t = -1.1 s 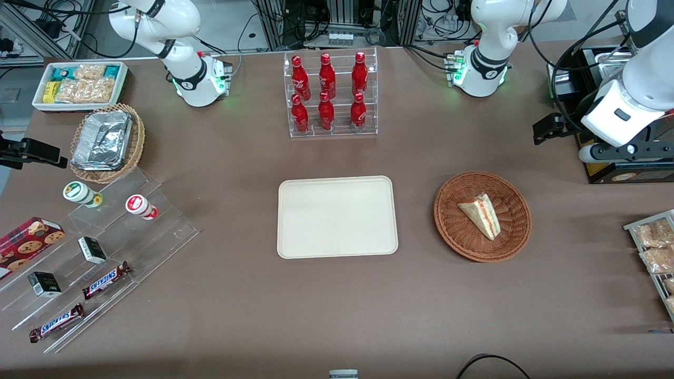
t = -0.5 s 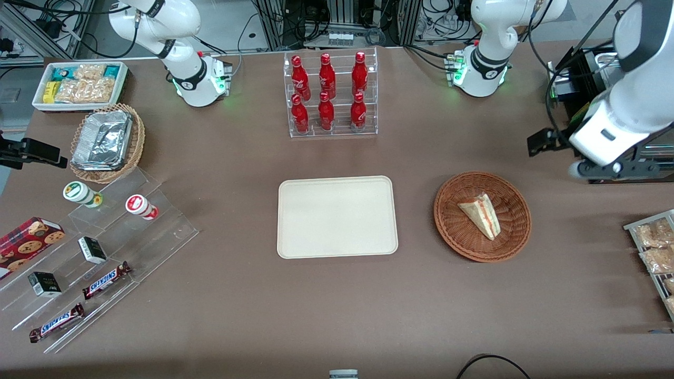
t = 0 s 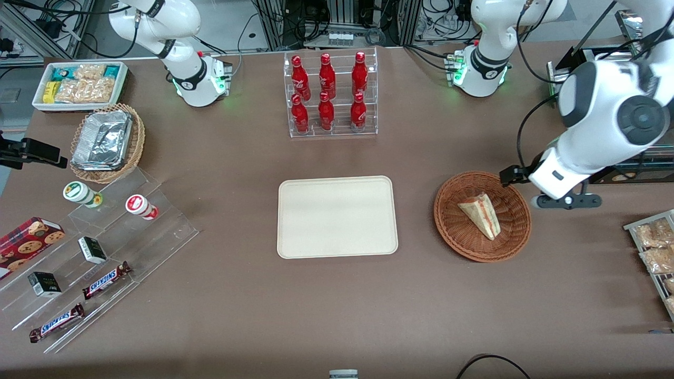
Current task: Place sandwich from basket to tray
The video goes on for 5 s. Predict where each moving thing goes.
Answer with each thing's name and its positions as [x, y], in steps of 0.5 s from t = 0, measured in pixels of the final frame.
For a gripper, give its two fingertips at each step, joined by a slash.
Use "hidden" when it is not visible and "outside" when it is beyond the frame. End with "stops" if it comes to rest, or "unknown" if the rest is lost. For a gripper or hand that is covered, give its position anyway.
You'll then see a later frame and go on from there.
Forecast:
wrapped triangular sandwich: [481, 216] [481, 216] [481, 216] [481, 216] [481, 216] [481, 216] [486, 221] [449, 226] [394, 224] [361, 221] [345, 220]
gripper: [506, 183]/[541, 182] [492, 192]/[524, 188] [481, 200]/[507, 189] [476, 206]/[495, 187] [471, 209]/[490, 190] [470, 212]/[486, 196] [480, 212]/[486, 206] [447, 212]/[452, 209] [391, 209]/[396, 207] [349, 204]/[354, 203] [339, 206]/[343, 205]

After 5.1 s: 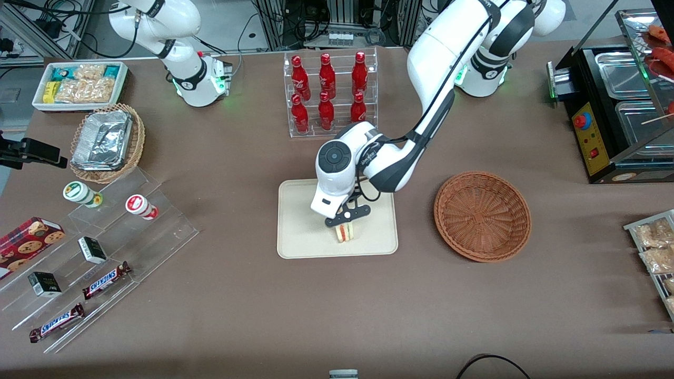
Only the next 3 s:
gripper: [338, 208]/[342, 206] [334, 210]/[344, 207] [323, 210]/[351, 201] [359, 219]/[391, 211] [436, 221]/[472, 218] [497, 201]/[535, 205] [539, 171]/[580, 177]

